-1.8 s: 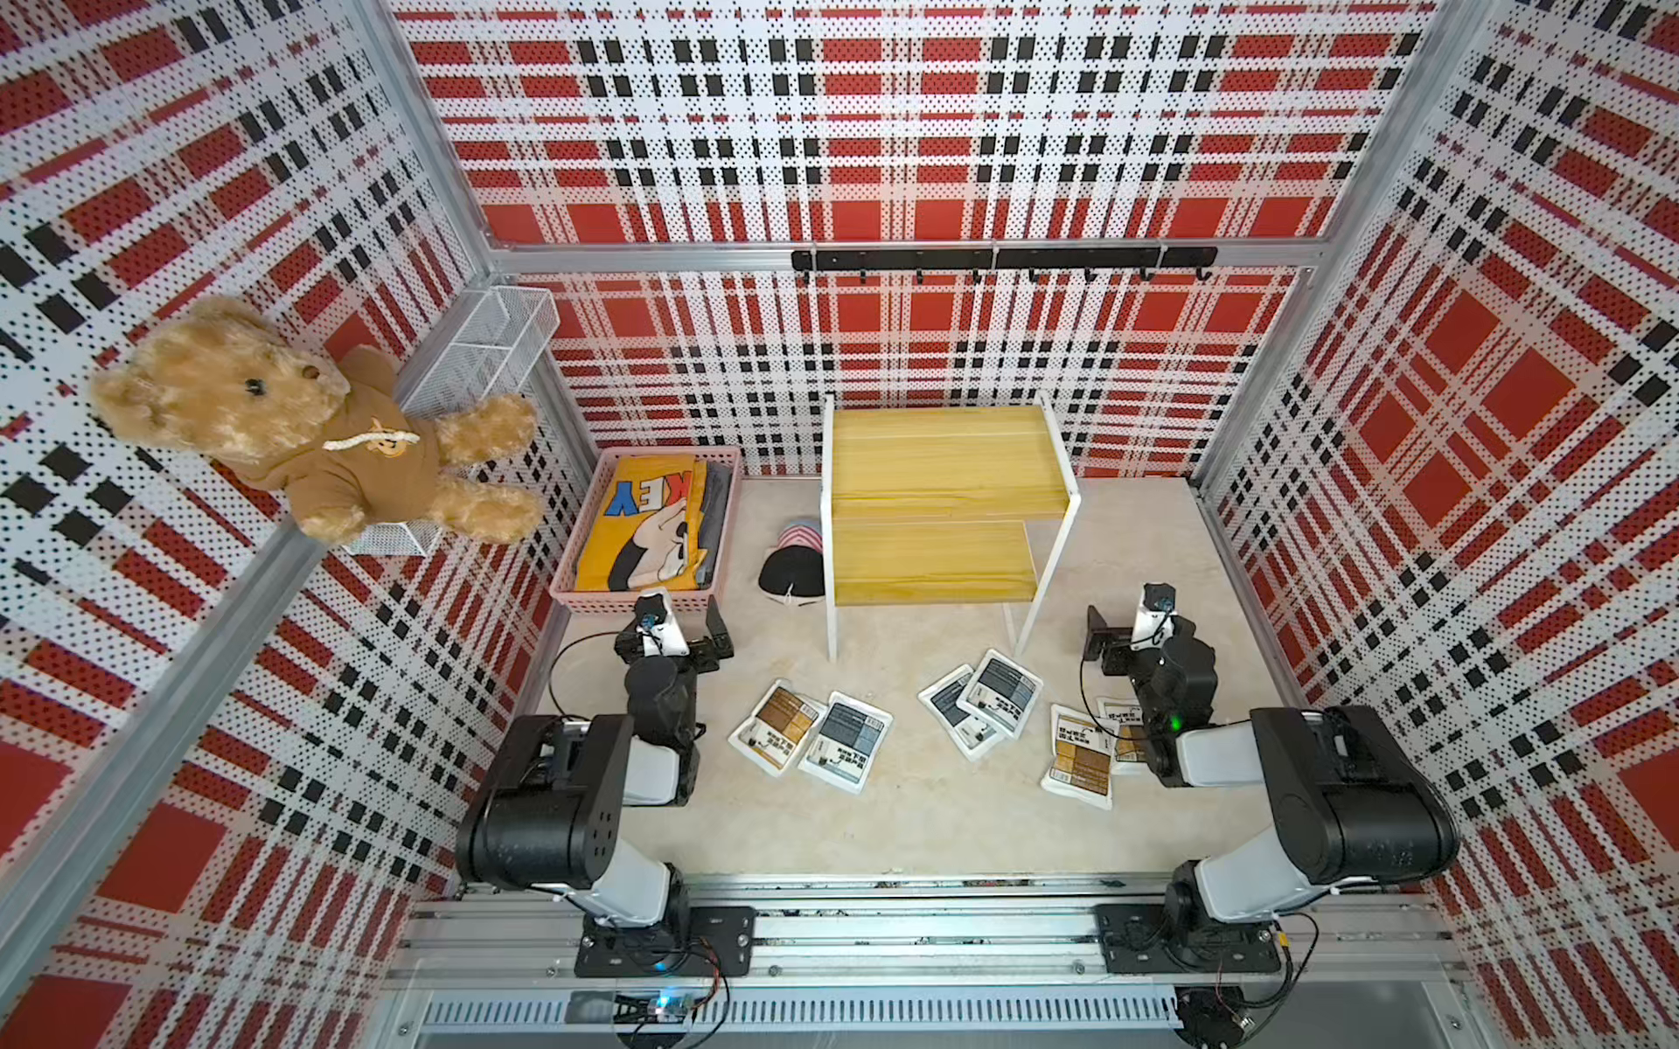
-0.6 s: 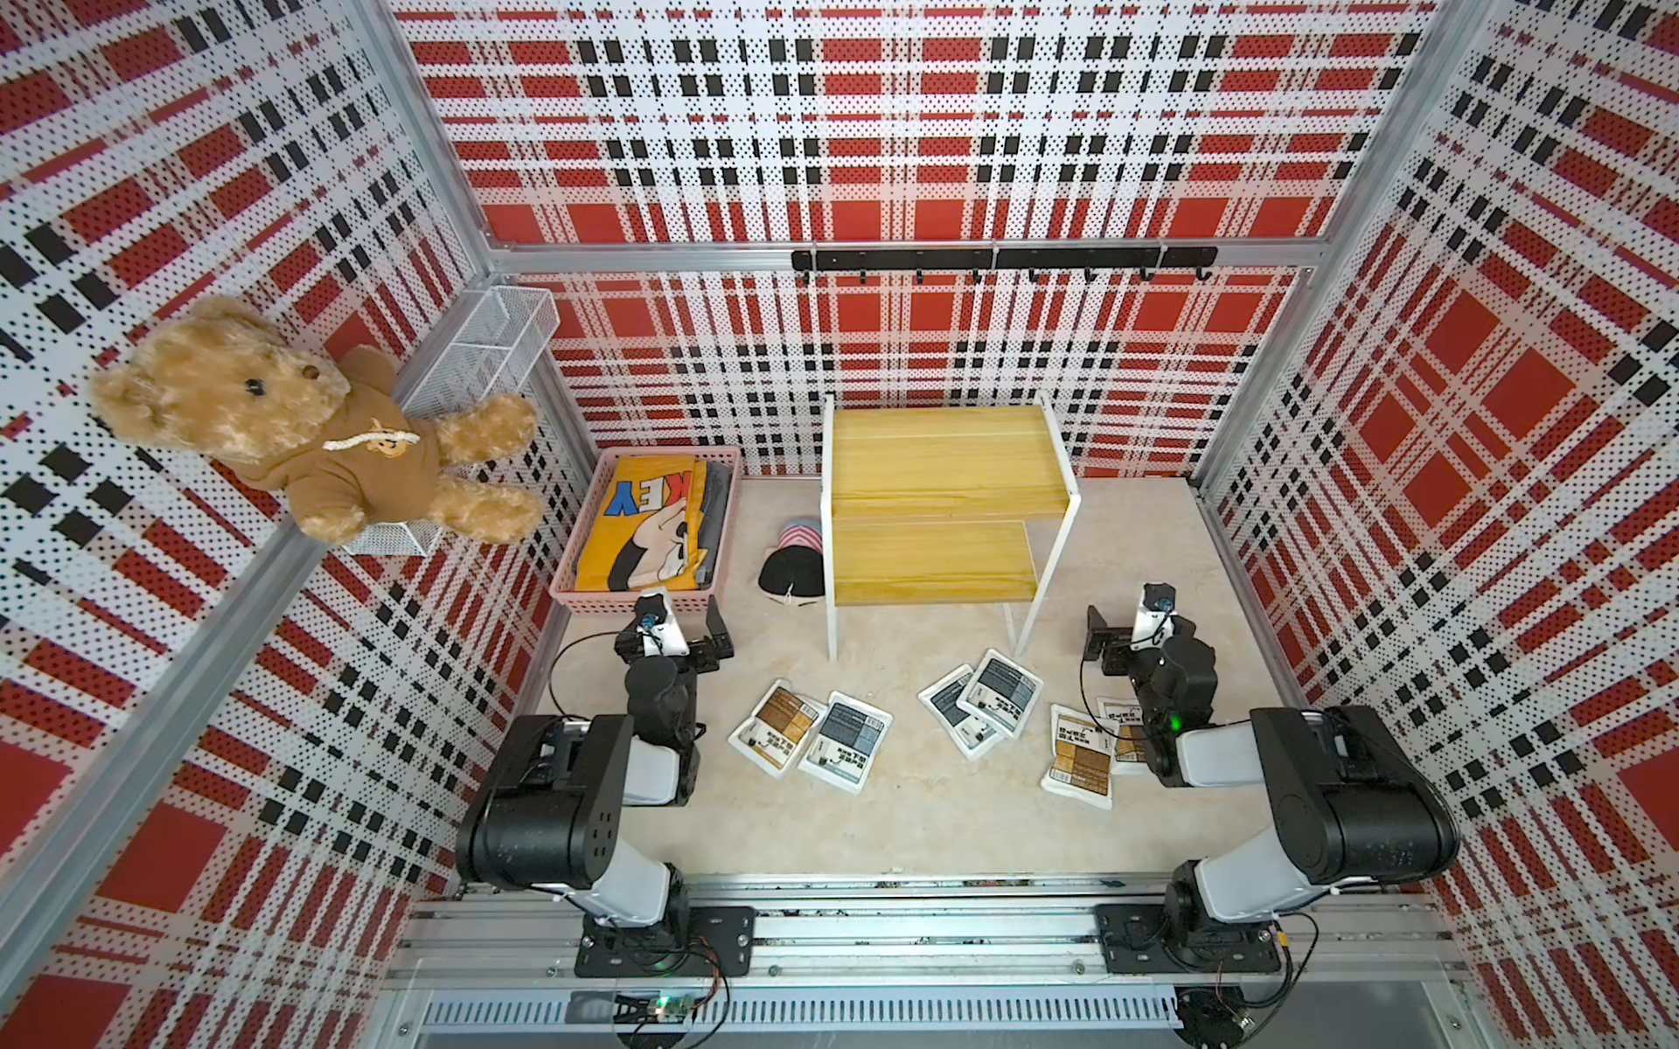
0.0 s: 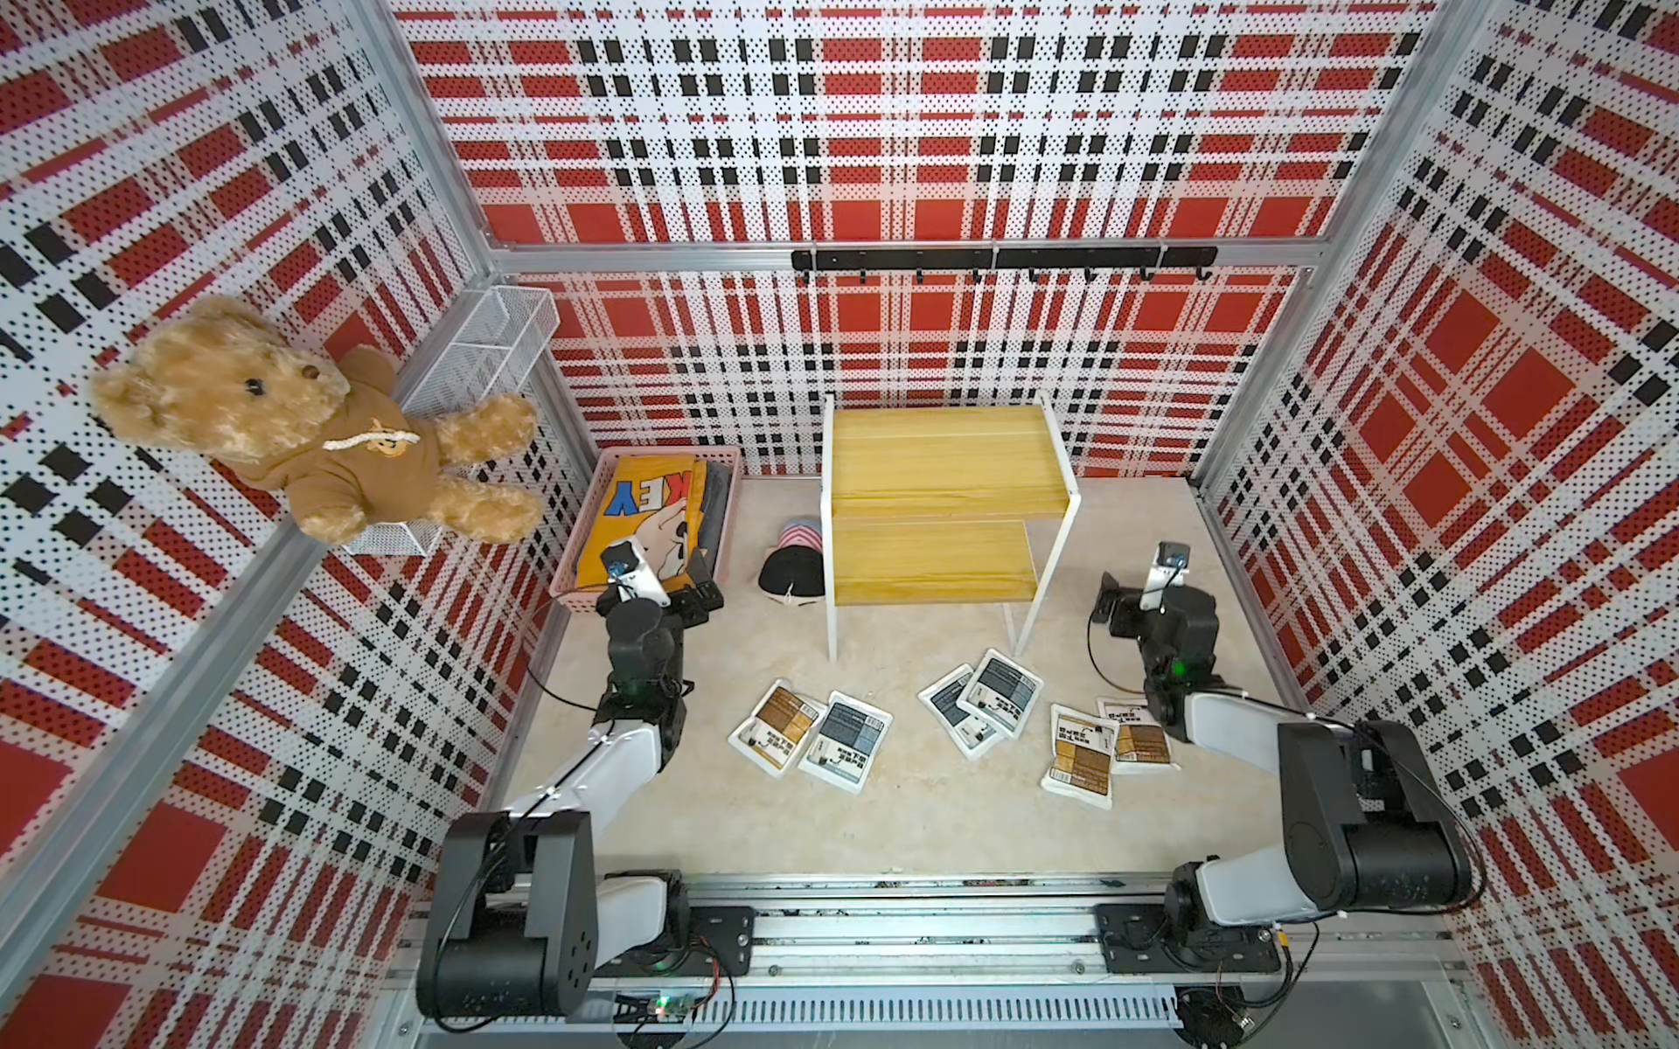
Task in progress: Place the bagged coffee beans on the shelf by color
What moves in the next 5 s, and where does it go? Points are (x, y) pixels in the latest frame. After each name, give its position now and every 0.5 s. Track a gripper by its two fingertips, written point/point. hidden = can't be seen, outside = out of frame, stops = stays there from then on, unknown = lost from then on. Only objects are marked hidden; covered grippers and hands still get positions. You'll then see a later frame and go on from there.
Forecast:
orange-labeled coffee bag: (1078, 755) (1078, 755) (1078, 755) (1081, 756) (1085, 757) (1088, 758) (1086, 757) (1084, 750) (1070, 721) (1025, 694) (988, 672)
robot's left gripper: (630, 574)/(696, 552) (712, 579)/(772, 563) (847, 654)/(902, 661) (869, 668)/(924, 680) (857, 665)/(913, 671) (856, 666)/(912, 671) (871, 680)/(926, 687) (873, 683)/(929, 691) (896, 689)/(950, 699) (927, 635)/(960, 636) (972, 665)/(995, 667)
robot's right gripper: (1106, 577)/(1172, 585) (1116, 592)/(1181, 618) (1092, 742)/(1154, 780) (1064, 763)/(1121, 795) (1043, 752)/(1110, 774) (1048, 760)/(1117, 778) (1049, 750)/(1119, 767) (1056, 769)/(1106, 781) (1038, 731)/(1079, 739) (1000, 729)/(1039, 720) (980, 695)/(1019, 683)

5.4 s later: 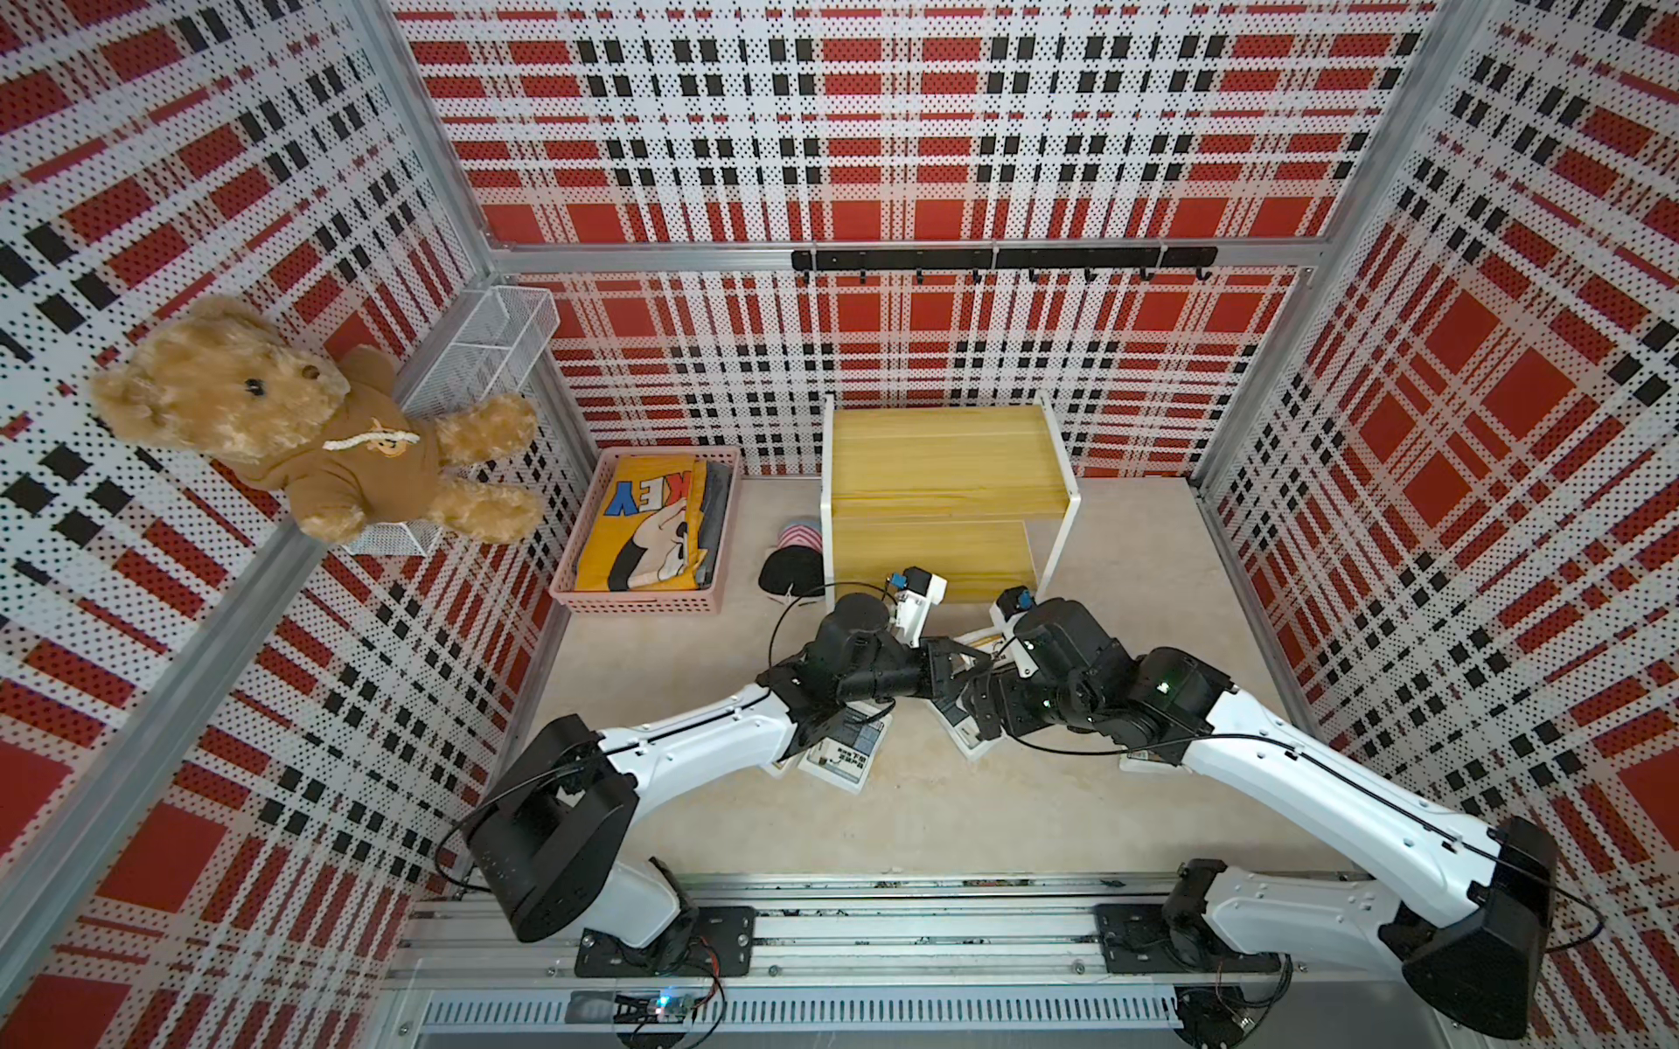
orange-labeled coffee bag: (981, 674) (949, 596) (917, 519) (891, 457) (887, 462) (884, 462) stops
robot's left gripper: (987, 662)/(989, 662) (929, 566)/(931, 566) (873, 447)/(875, 447) (870, 448)/(881, 446) (831, 419)/(854, 411) (785, 423)/(815, 410) (774, 510)/(804, 499) (765, 524)/(796, 513) (757, 527)/(788, 516) (779, 479)/(807, 461) (799, 440)/(824, 420)
robot's right gripper: (965, 700)/(1024, 682) (1005, 649)/(1070, 639) (963, 630)/(1025, 621) (962, 621)/(1024, 611) (959, 615)/(1020, 605) (910, 504)/(967, 498) (892, 472)/(949, 474) (876, 482)/(930, 486) (833, 502)/(885, 505) (885, 440)/(936, 450) (866, 448)/(915, 459)

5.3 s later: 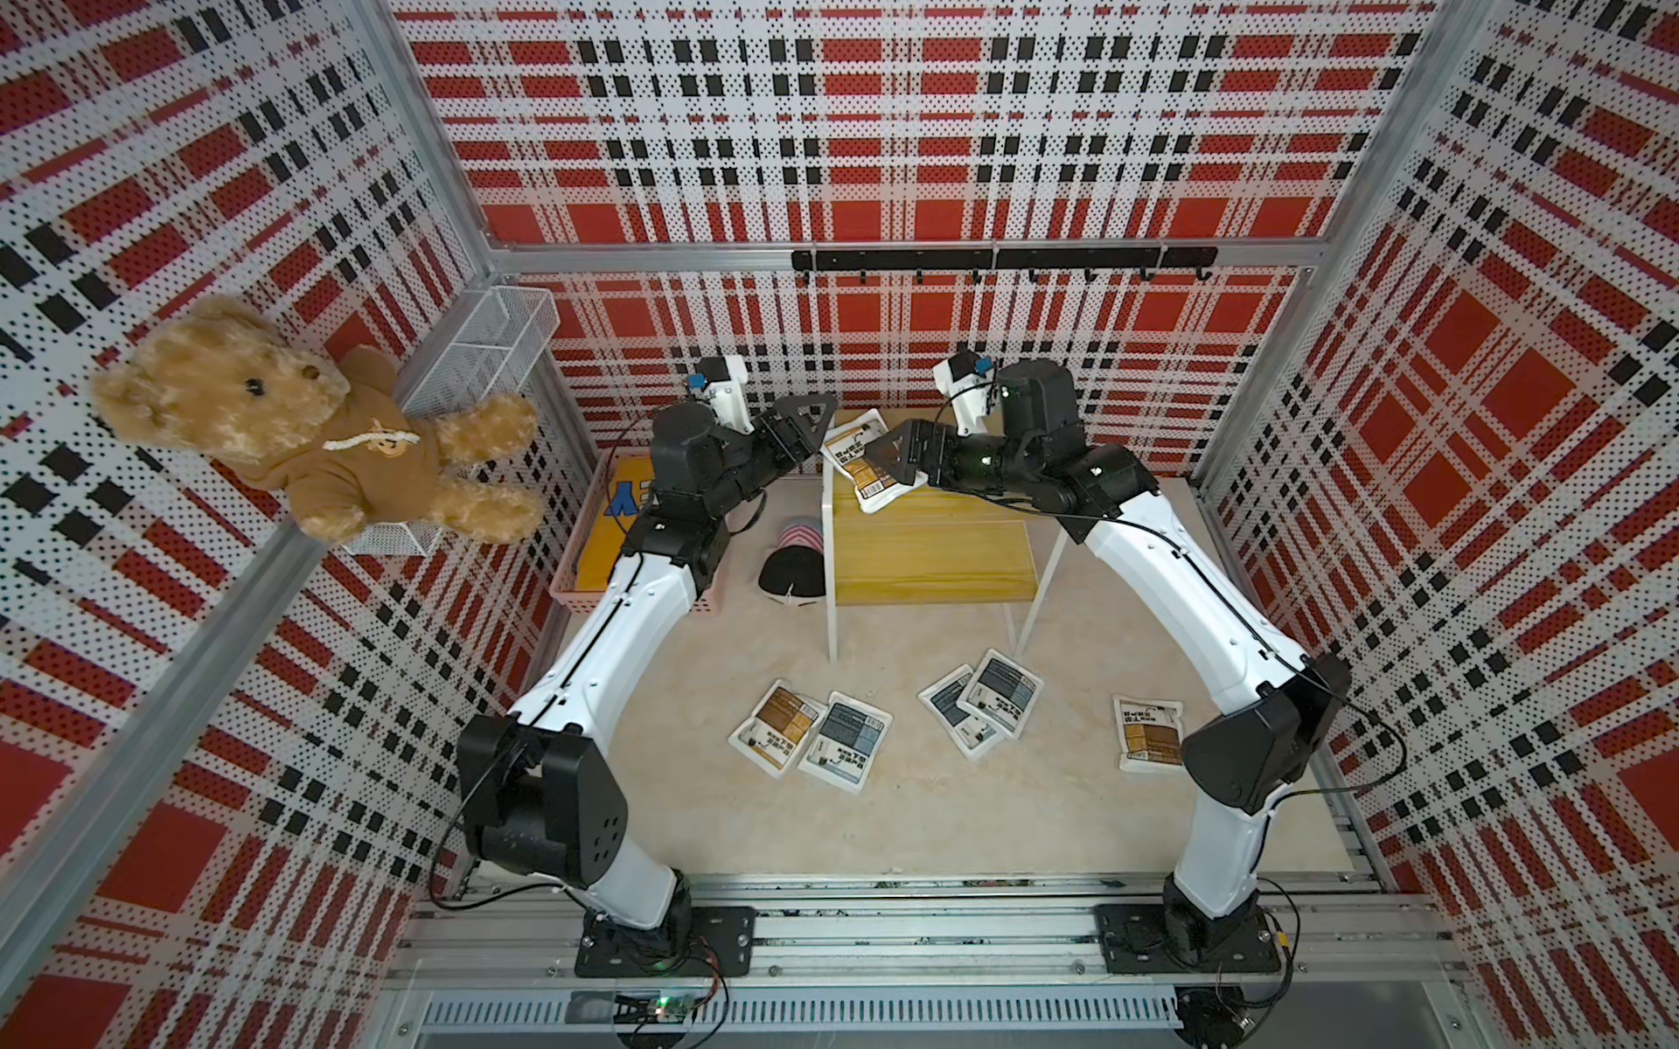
orange-labeled coffee bag: (1152, 734) (1152, 734) (1152, 734) (1152, 734) (1152, 734) (1152, 734) (1152, 734) (1152, 734) (1137, 733) (1099, 729) (1084, 724)
robot's left gripper: (812, 420)/(836, 400) (802, 421)/(828, 399) (806, 420)/(832, 398) (783, 440)/(808, 417) (769, 495)/(799, 481) (877, 675)/(910, 678) (899, 663)/(936, 664) (874, 642)/(909, 641) stops
robot's right gripper: (864, 452)/(912, 462) (862, 462)/(910, 474) (867, 465)/(914, 480) (868, 475)/(917, 491) (972, 561)/(1037, 572) (1095, 716)/(1164, 763) (1143, 680)/(1200, 740) (1139, 696)/(1201, 747) (1113, 706)/(1173, 753) (1059, 706)/(1116, 751) (1082, 687)/(1146, 723)

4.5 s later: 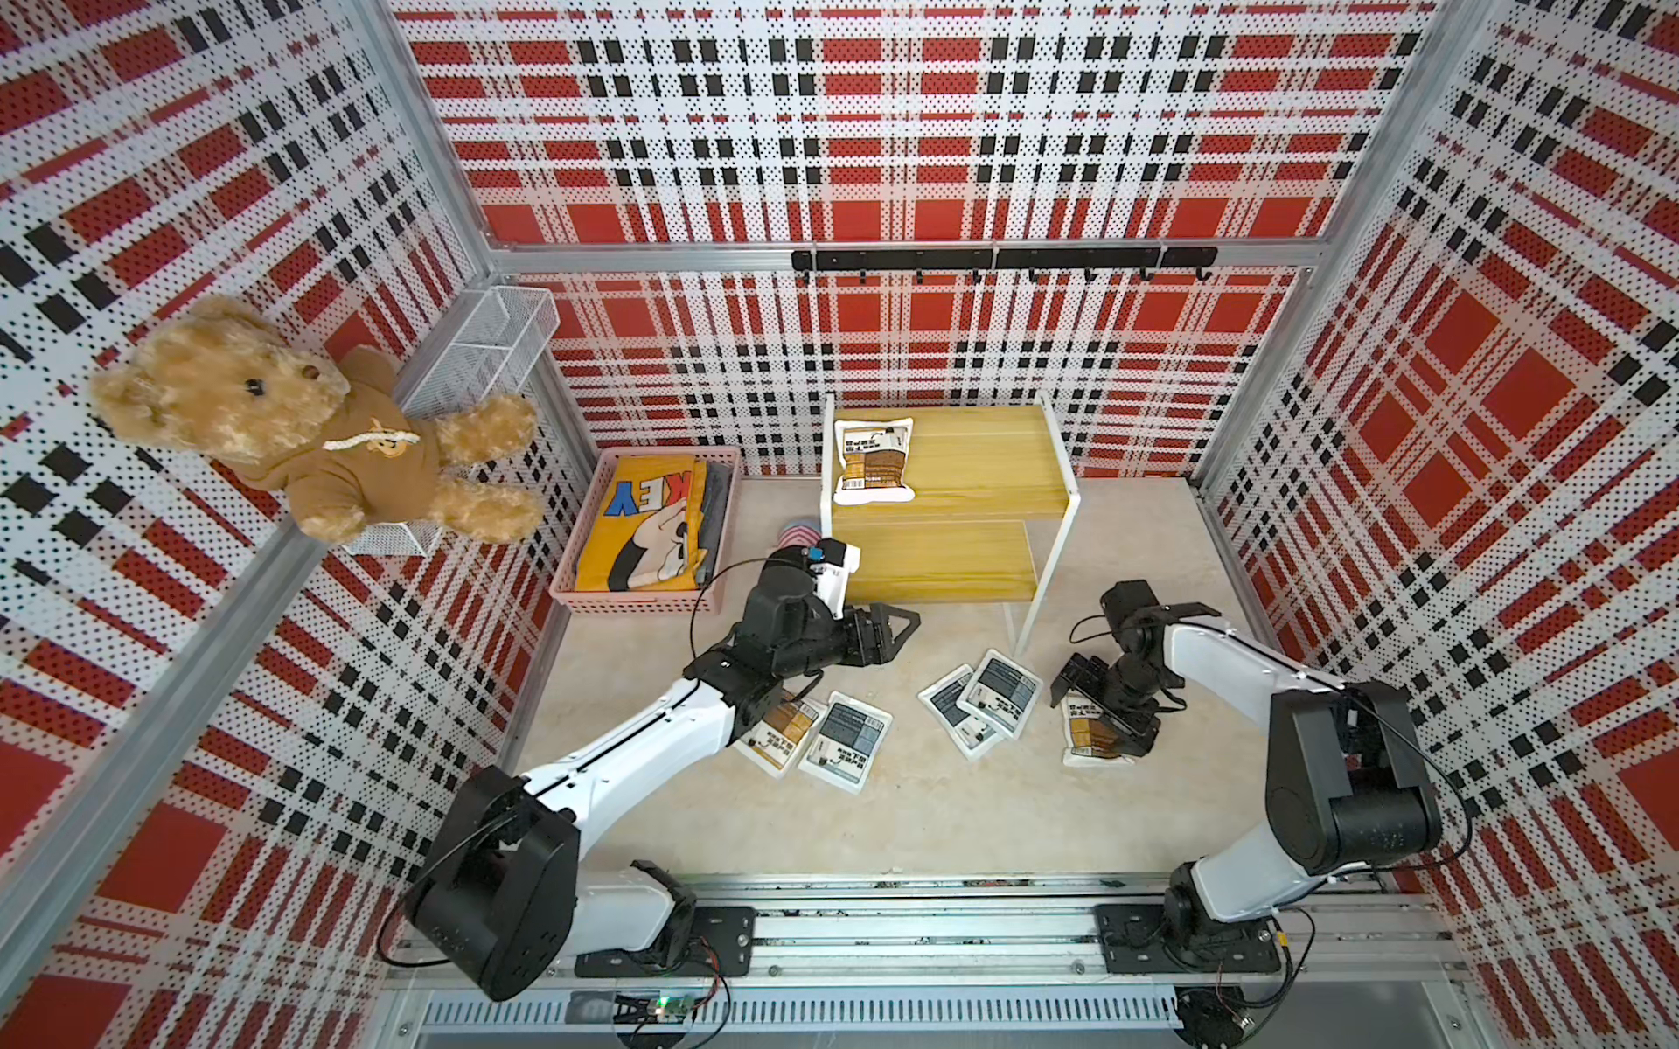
orange-labeled coffee bag: (1097, 729) (1083, 724) (1083, 724) (1081, 723) (1072, 721) (1067, 720) (1071, 708) (1053, 671) (1005, 612) (962, 541) (942, 487)
robot's left gripper: (881, 620)/(918, 619) (876, 629)/(912, 628) (875, 628)/(912, 627) (888, 641)/(923, 644) (886, 640)/(922, 644) (884, 646)/(920, 651) (891, 639)/(926, 643) (894, 619)/(916, 621) (910, 593)/(917, 593) (931, 569)/(934, 566) (887, 475)/(896, 473)
robot's right gripper: (1055, 704)/(1112, 749) (1078, 687)/(1142, 721) (1066, 698)/(1124, 719) (1067, 724)/(1119, 745) (1070, 722)/(1103, 737) (1079, 728)/(1090, 734) (1093, 721)/(1097, 723) (1073, 685)/(1077, 688) (1025, 629)/(1028, 631) (988, 565)/(991, 568) (966, 491)/(970, 494)

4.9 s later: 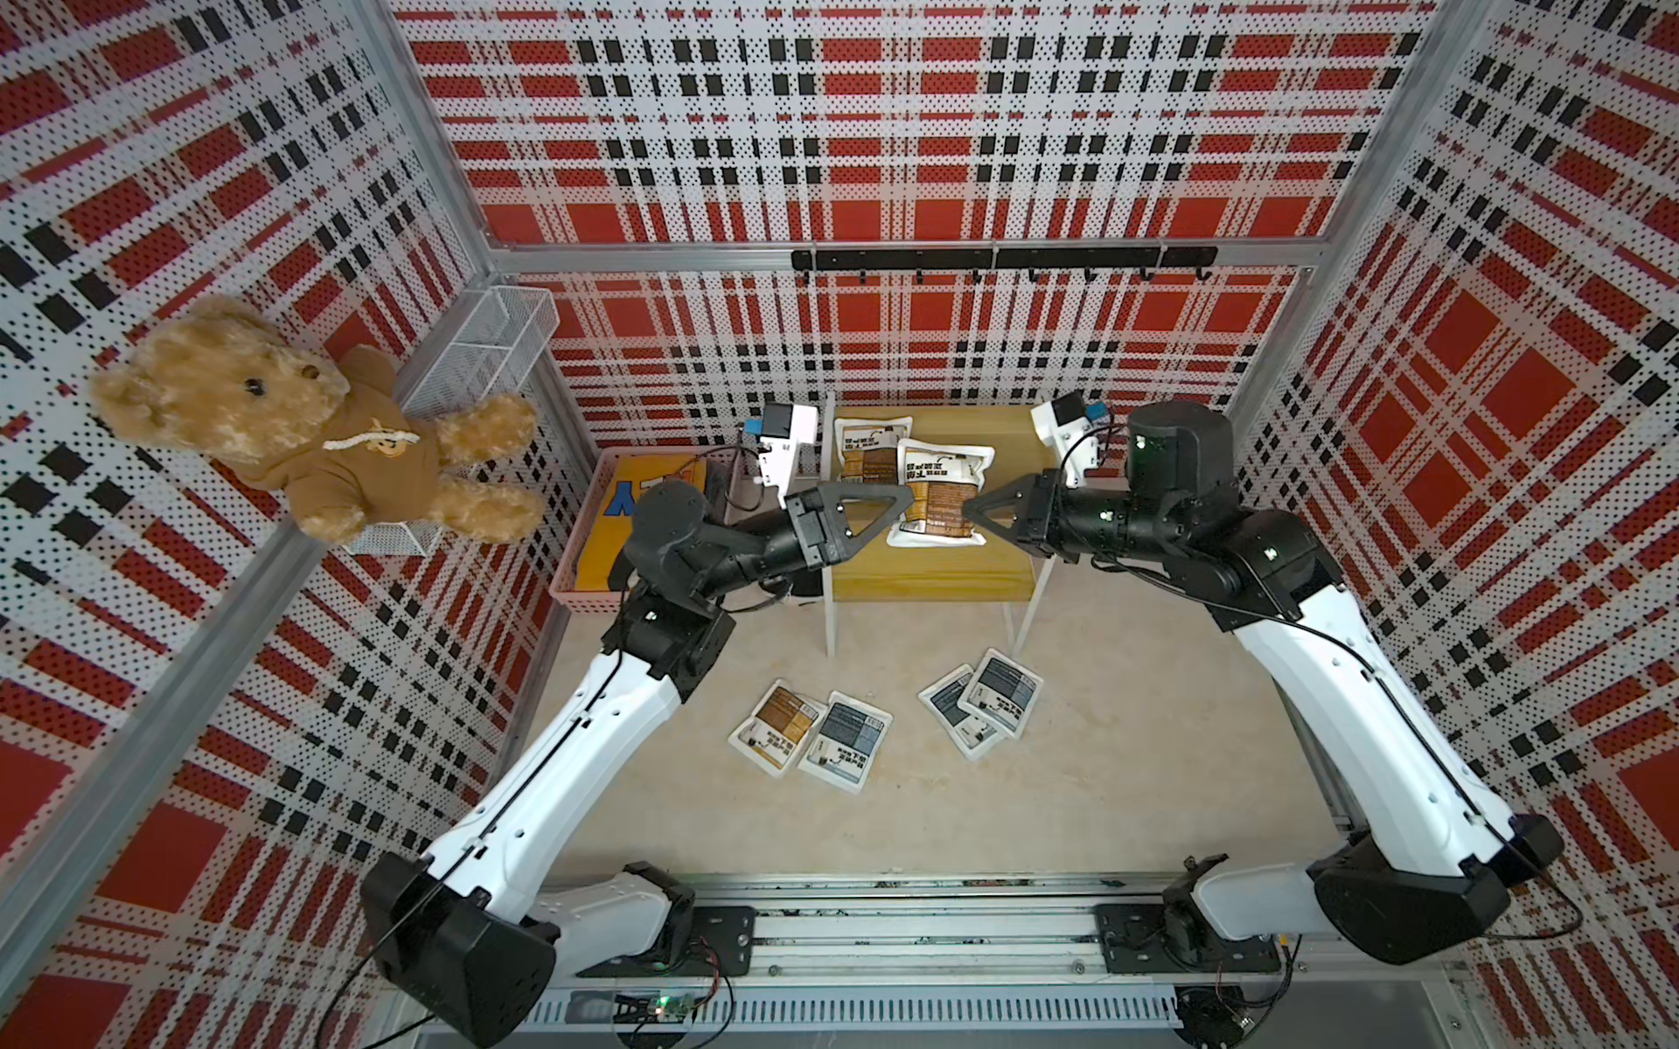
orange-labeled coffee bag: (939, 493) (951, 472) stops
robot's left gripper: (903, 498)/(909, 494) (849, 485)/(872, 480) (840, 494)/(868, 490) (838, 503)/(867, 498) (837, 506)/(866, 501) (813, 498)/(848, 493) (795, 497)/(833, 490) (793, 497)/(832, 490) (791, 500)/(830, 492) (754, 550)/(798, 538) (733, 694)/(782, 681)
robot's right gripper: (966, 510)/(969, 512) (990, 454)/(993, 457) (981, 462)/(986, 466) (975, 460)/(982, 465) (972, 452)/(993, 467) (974, 454)/(994, 465) (949, 488)/(964, 495) (942, 489)/(956, 495) (937, 483)/(952, 489) (912, 582)/(938, 587) (897, 652)/(927, 656)

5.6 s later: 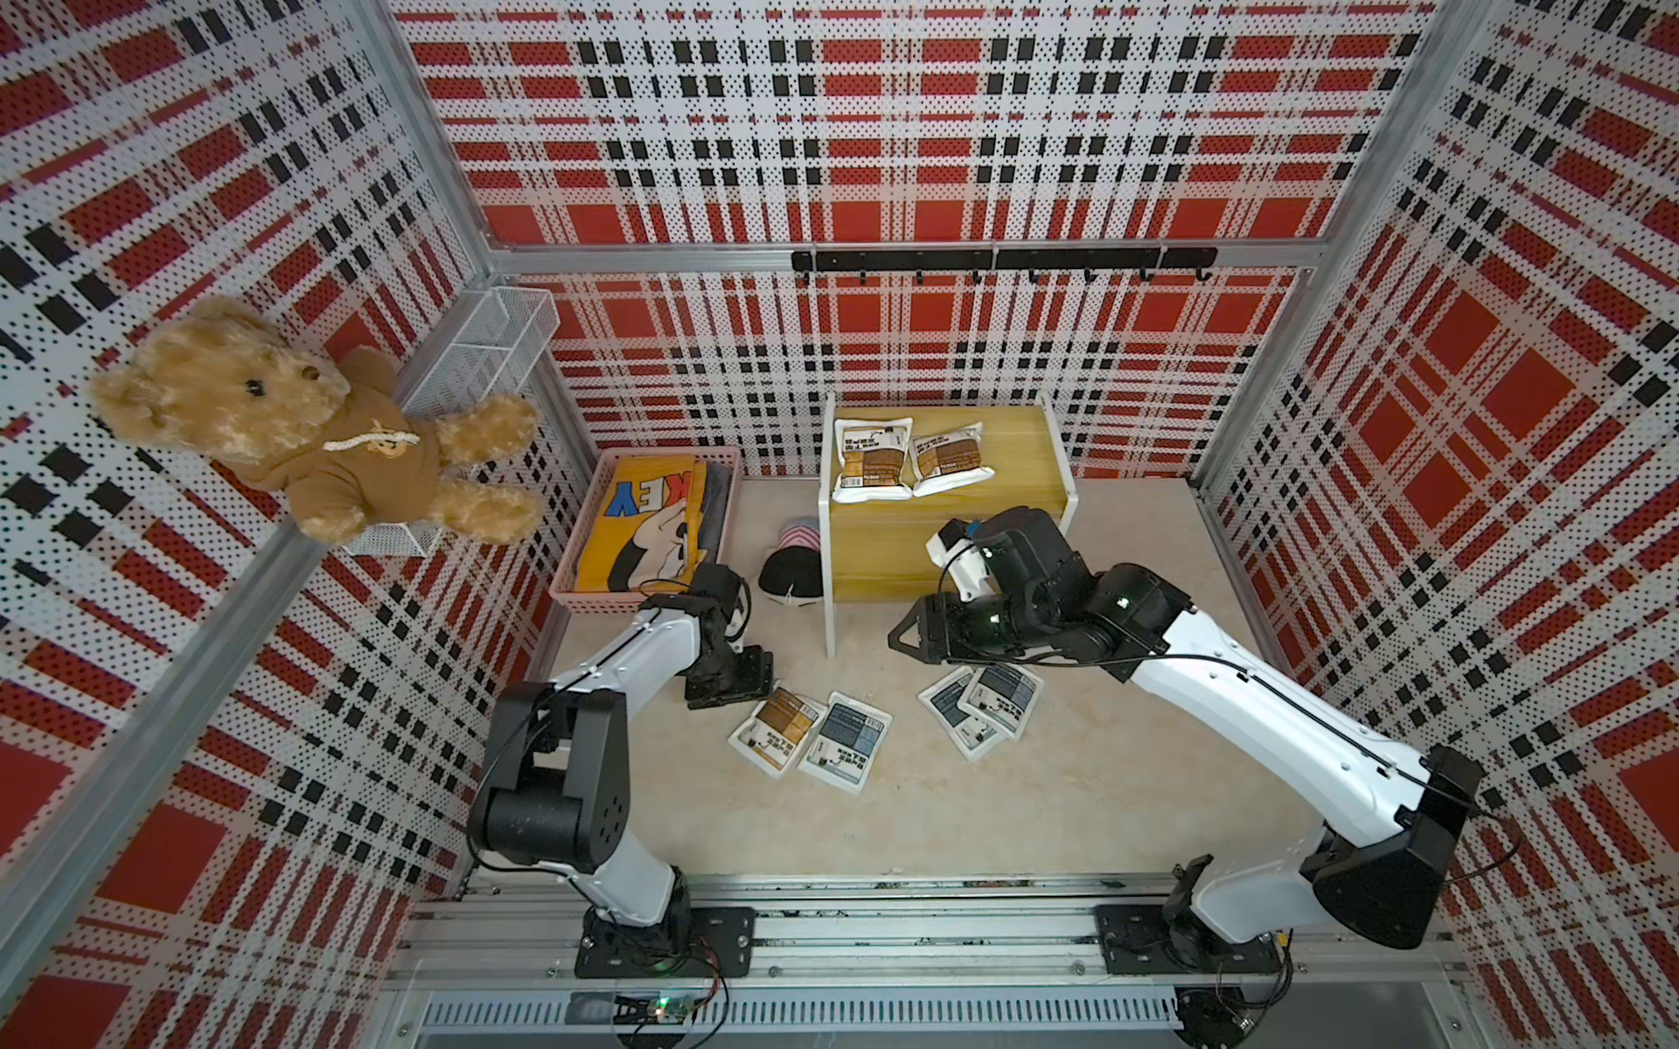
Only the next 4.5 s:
orange-labeled coffee bag: (777, 726) (782, 734) (794, 748) (807, 753) (835, 755) (841, 755) (841, 745) (860, 719) (900, 699) (925, 676)
blue-gray-labeled coffee bag: (845, 742) (847, 745) (859, 750) (872, 749) (898, 742) stops
robot's left gripper: (726, 701)/(774, 695) (743, 723)/(785, 715) (754, 743)/(810, 723) (774, 763)/(824, 738) (808, 767)/(838, 747) (818, 763)/(828, 755) (819, 743)/(822, 741) (829, 726)/(831, 723) (872, 706)/(874, 703) (901, 682)/(902, 679)
robot's right gripper: (889, 642)/(920, 644) (889, 641)/(920, 644) (884, 636)/(915, 639) (880, 635)/(911, 638) (877, 635)/(907, 638) (879, 634)/(910, 637) (891, 634)/(926, 632) (904, 744)/(928, 700) (909, 762)/(919, 713) (939, 762)/(947, 715)

